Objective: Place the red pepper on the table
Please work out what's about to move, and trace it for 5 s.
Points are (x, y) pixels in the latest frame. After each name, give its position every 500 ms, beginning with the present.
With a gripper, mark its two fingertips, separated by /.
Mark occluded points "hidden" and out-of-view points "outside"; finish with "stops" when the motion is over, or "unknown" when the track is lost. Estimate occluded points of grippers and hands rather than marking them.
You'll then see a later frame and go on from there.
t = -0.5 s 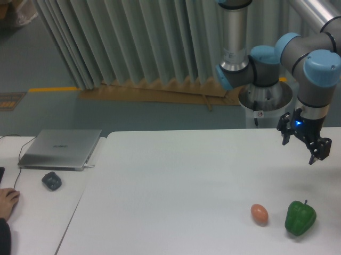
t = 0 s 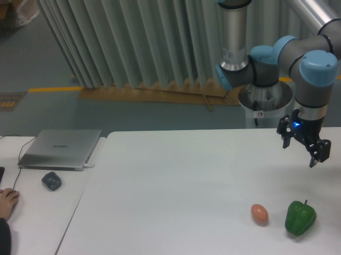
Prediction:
gripper: (311, 165)/(286, 148) (316, 165)/(291, 148) (323, 164)/(297, 148) outside/(334, 142) outside outside outside outside outside outside outside

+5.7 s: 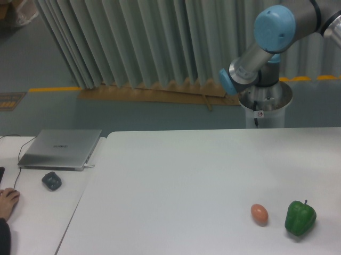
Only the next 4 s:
gripper: outside outside outside outside (329, 183)/(313, 178) (315, 188)/(300, 183) (310, 190)/(296, 184) (323, 193)/(293, 182) (326, 192)/(294, 181)

